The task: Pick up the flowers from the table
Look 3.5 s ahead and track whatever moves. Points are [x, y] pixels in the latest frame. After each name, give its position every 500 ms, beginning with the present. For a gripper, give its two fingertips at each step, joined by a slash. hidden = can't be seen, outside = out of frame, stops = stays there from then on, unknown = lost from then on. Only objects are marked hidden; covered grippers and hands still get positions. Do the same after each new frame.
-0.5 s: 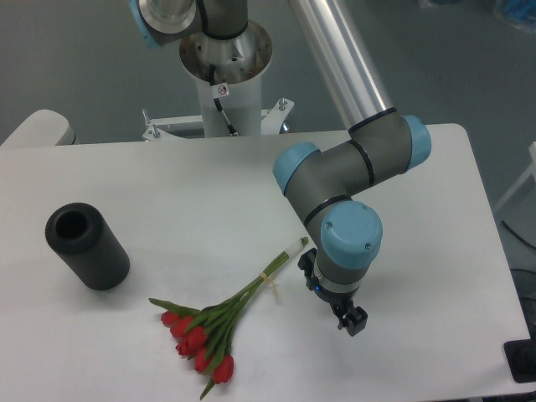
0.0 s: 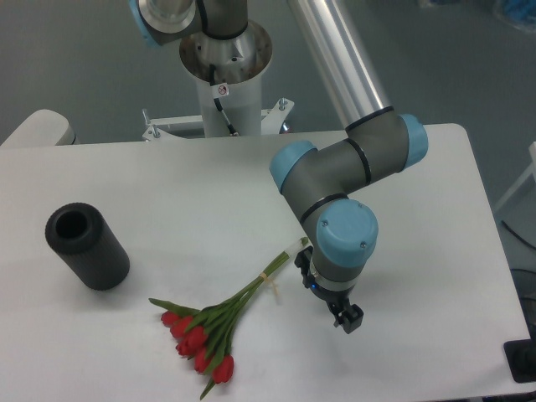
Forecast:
bouquet of red tulips: [219, 322] [219, 322] [219, 322] [220, 323] [222, 323] [233, 326] [260, 329] [287, 331]
gripper: [341, 322]/[312, 283] [303, 312]/[270, 277] [263, 305]/[229, 275] [254, 316]/[221, 288] [246, 307]/[236, 299] [249, 308]/[249, 308] [275, 312]/[275, 312] [306, 312]/[306, 312]

